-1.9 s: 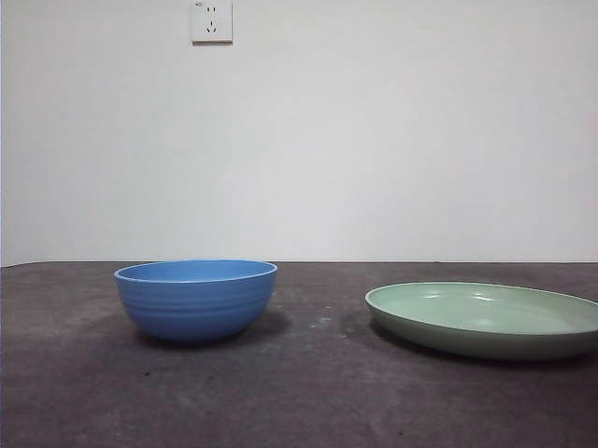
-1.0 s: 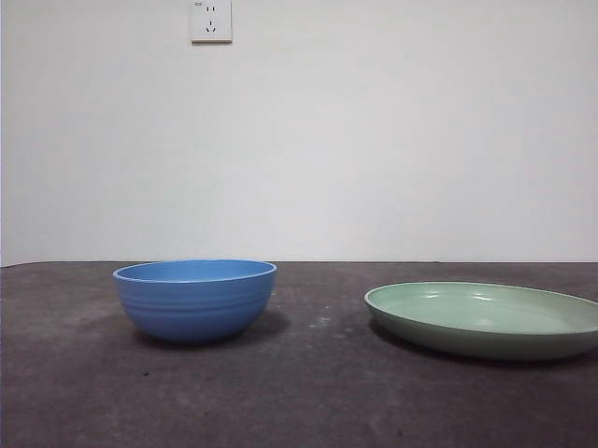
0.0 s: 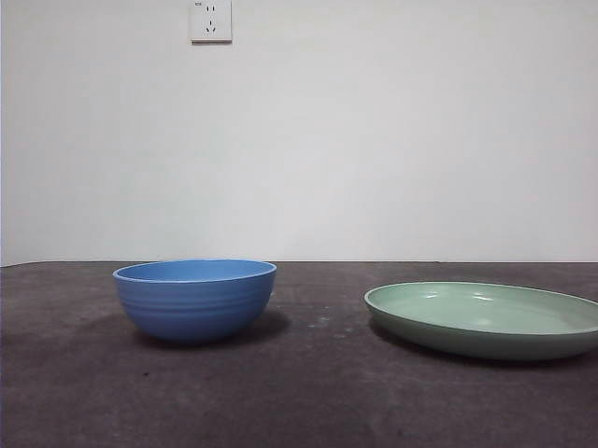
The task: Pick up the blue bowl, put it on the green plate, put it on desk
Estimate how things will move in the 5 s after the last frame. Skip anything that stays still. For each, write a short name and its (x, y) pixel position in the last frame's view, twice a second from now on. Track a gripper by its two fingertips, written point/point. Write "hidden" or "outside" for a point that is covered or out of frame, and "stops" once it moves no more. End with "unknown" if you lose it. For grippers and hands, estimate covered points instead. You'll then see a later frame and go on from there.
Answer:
blue bowl: (195, 300) (195, 300) (195, 300) (195, 300) (195, 300) (195, 300) (195, 300) (195, 300) (191, 298) (222, 251) (310, 162)
left gripper: outside outside outside outside (44, 116)/(114, 60) (72, 170)/(143, 137) (98, 257)/(169, 243) (108, 292)/(164, 283) (127, 294)/(143, 291) (157, 245)/(165, 242) (242, 165)/(250, 161)

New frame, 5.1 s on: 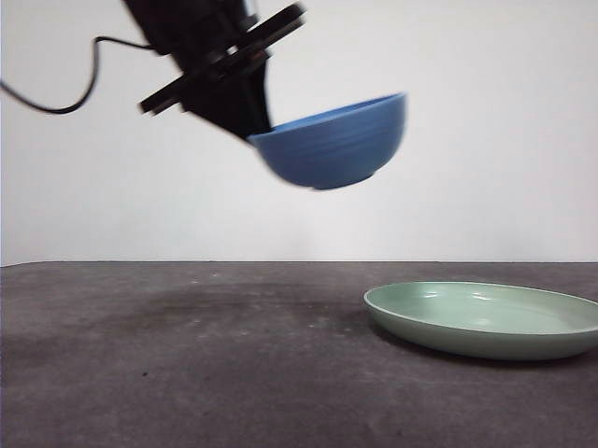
blue bowl: (331, 142) (423, 176) (468, 245) (475, 283) (477, 288) (481, 292) stops
left gripper: (263, 147)/(270, 143) (352, 186)/(360, 181) (394, 246)/(402, 243) (400, 280)/(408, 277) (396, 278)/(412, 274) (389, 262)/(425, 256) (358, 155)/(399, 142) (321, 44)/(360, 23) outside (131, 19)/(136, 0) (120, 35)/(125, 28)

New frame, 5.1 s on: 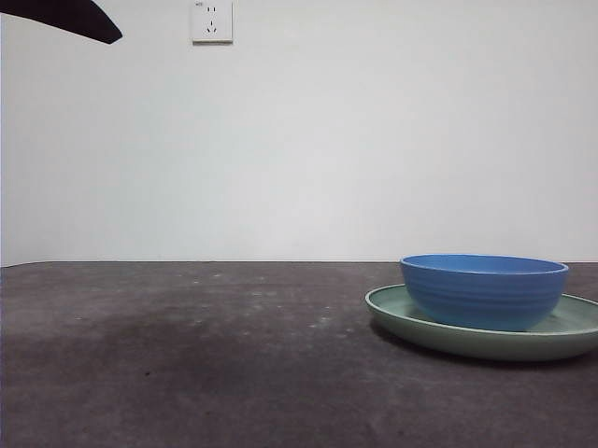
blue bowl: (483, 293) (483, 293) (483, 293) (483, 293) (483, 293) (466, 247) (383, 188) (303, 237) (290, 283) stops
green plate: (487, 320) (487, 320) (487, 320) (487, 320) (487, 320) (475, 275) (388, 217) (306, 266) (291, 309) stops
right gripper: outside outside outside (573, 286)/(596, 297) (577, 317)/(594, 326) (561, 261)/(573, 267) (477, 204)/(486, 207) (398, 253)/(406, 256) (380, 297)/(395, 305) (397, 225)/(425, 240) (452, 72)/(482, 88)

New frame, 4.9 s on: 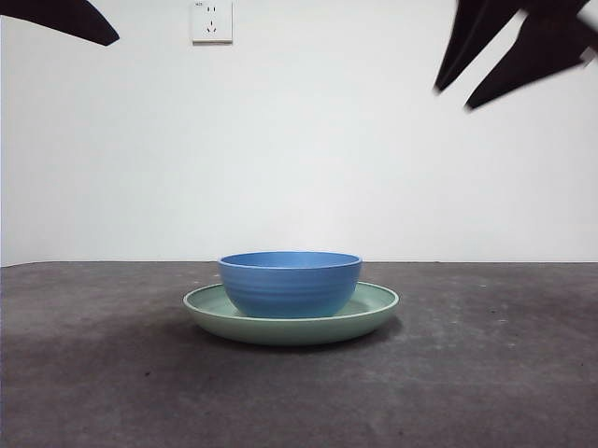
left gripper: (114, 41)/(119, 37) (114, 41)/(119, 37) (114, 41)/(118, 38) (105, 45)/(111, 40) (116, 16)/(123, 4) (116, 16)/(123, 4) outside outside outside outside outside
right gripper: (437, 91)/(468, 107) (510, 0)/(537, 15) (564, 0)/(585, 10) (564, 0)/(584, 10) outside outside outside outside outside outside outside

